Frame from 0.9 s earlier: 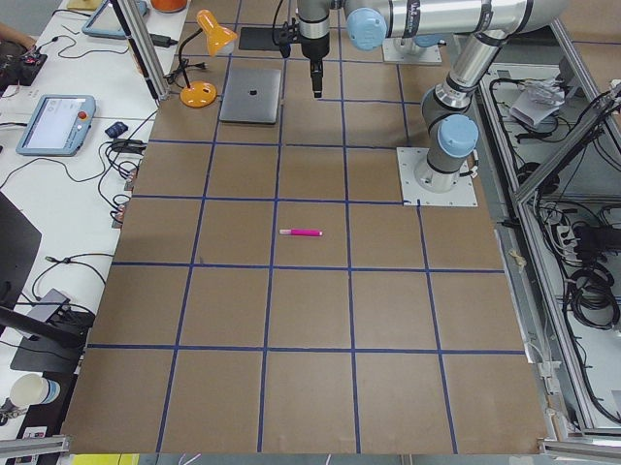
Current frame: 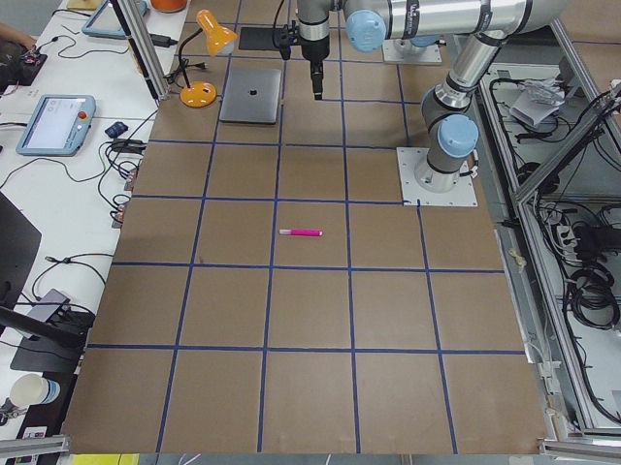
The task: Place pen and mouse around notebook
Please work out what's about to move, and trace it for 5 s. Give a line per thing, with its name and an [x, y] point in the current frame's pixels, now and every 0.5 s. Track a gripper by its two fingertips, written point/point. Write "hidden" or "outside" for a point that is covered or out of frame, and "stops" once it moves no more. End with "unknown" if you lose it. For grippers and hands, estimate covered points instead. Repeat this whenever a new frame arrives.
pink pen: [301, 232] [301, 232] [301, 232] [301, 232] [301, 232] [301, 232] [301, 233] [301, 234] [297, 227] [289, 210] [283, 191]
white computer mouse: hidden hidden [308, 11] [308, 11] [308, 11] [308, 11] [307, 10] [302, 4] [286, 12] [274, 24] [264, 36]
robot's left gripper: [319, 100]/[318, 80] [314, 106]/[312, 86] [309, 152]/[305, 130] [306, 206]/[306, 182] [305, 231]/[307, 207] [303, 241]/[305, 217] [302, 243]/[303, 224] [302, 240]/[303, 230] [302, 236]/[302, 232] [297, 228]/[296, 224] [286, 192]/[284, 189]
robot's right gripper: outside outside outside [302, 8]/outside [306, 13]/[304, 2] [308, 17]/[307, 7] [308, 17]/[308, 11] [303, 13]/[303, 6] [278, 23]/[279, 16] [265, 39]/[267, 32] [264, 44]/[265, 37]

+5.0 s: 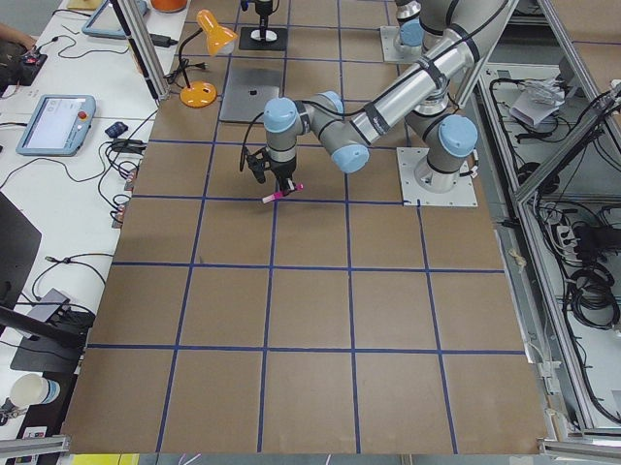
pink pen: [282, 194] [285, 160] [288, 128] [297, 107] [298, 101] [299, 95] stops
robot's left gripper: [286, 195]/[284, 191] [289, 160]/[286, 158] [294, 126]/[290, 124] [301, 106]/[298, 105] [307, 99]/[303, 99] [302, 95]/[299, 94] [302, 94]/[288, 88] [285, 104]/[271, 88] [279, 110]/[272, 91] [285, 106]/[281, 85] [302, 105]/[302, 84]
robot's right gripper: [264, 44]/[265, 37] [263, 41]/[265, 29] [273, 10]/outside outside outside outside outside stops

